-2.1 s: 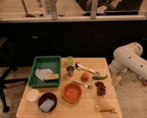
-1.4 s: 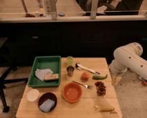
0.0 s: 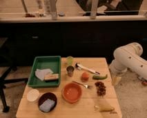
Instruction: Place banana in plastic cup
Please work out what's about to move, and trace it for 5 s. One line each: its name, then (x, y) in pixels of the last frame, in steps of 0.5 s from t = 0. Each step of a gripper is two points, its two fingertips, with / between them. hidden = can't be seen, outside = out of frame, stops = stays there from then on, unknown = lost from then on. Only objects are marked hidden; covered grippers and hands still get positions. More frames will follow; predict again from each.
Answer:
robot's right gripper: (113, 84)/(109, 68) (113, 84)/(109, 68) (113, 84)/(109, 68) (113, 85)/(109, 68) (115, 88)/(111, 71) (115, 93)/(111, 75) (116, 96)/(112, 78) (117, 100)/(114, 81) (116, 103)/(112, 84) (116, 103)/(113, 84) (118, 107)/(115, 88)

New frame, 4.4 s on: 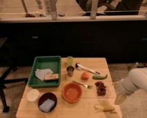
robot's right gripper: (116, 103)/(112, 84) (118, 106)/(115, 87) (117, 111)/(114, 92) (114, 116)/(112, 96) (110, 116)/(108, 97) (109, 116)/(108, 97) (109, 114)/(108, 100) (109, 114)/(108, 100) (109, 114)/(108, 100) (110, 116)/(108, 98) (109, 112)/(108, 102)

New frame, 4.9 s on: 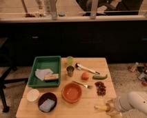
yellow banana: (105, 108) (105, 108) (104, 108) (103, 108) (97, 103) (88, 96) (80, 89) (79, 88) (77, 86) (72, 79) (64, 72)
robot's right gripper: (109, 113)/(108, 101) (108, 108)/(108, 106) (108, 107)/(108, 106) (108, 107)/(108, 106) (102, 102)/(102, 101) (93, 96)/(93, 94) (82, 87)/(82, 86) (82, 87)/(82, 86) (81, 86)/(81, 85) (76, 79)/(76, 78) (68, 70)/(68, 69)

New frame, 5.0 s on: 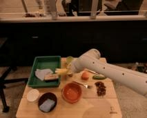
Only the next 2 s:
yellow banana: (64, 72) (62, 65) (62, 63) (62, 61) (62, 60)
robot's right gripper: (68, 70)/(68, 69) (65, 64)/(65, 63) (65, 61)/(65, 60) (65, 61)/(65, 60) (65, 59)/(65, 58)

